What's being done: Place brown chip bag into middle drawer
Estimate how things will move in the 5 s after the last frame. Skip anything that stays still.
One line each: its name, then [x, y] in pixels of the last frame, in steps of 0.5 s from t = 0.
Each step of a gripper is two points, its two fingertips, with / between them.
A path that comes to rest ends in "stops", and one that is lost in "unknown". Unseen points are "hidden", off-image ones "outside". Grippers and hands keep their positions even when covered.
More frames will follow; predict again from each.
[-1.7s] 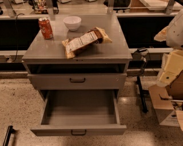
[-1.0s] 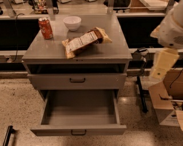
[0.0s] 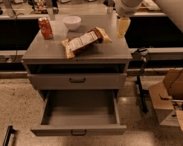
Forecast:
brown chip bag: [85, 42] [85, 42] [85, 42] [85, 42] [85, 42] [87, 46] [89, 44] [93, 37] [96, 29] [96, 49] [96, 67]
robot gripper: [120, 37]/[114, 6] [118, 36]/[112, 5] [108, 43]/[101, 9] [98, 52]/[90, 16] [92, 57]/[83, 29] [88, 54]/[84, 40] [88, 47]/[85, 39] [90, 36]/[88, 31] [93, 25]/[90, 19] [91, 44]/[90, 37] [90, 62]/[88, 55]

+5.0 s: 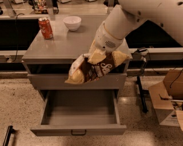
brown chip bag: [96, 67] [96, 69] [92, 81] [88, 92] [89, 96] [92, 98] [95, 102] [93, 104] [91, 105] [91, 107] [92, 111]
robot gripper: [90, 62]/[88, 55] [90, 64]/[89, 57] [88, 74]/[87, 69] [87, 87]/[87, 81] [88, 92]/[88, 86] [90, 94]/[91, 89] [94, 98]/[94, 94] [92, 100]/[93, 96] [90, 102]/[91, 98] [88, 104]/[90, 98] [86, 107]/[93, 96]

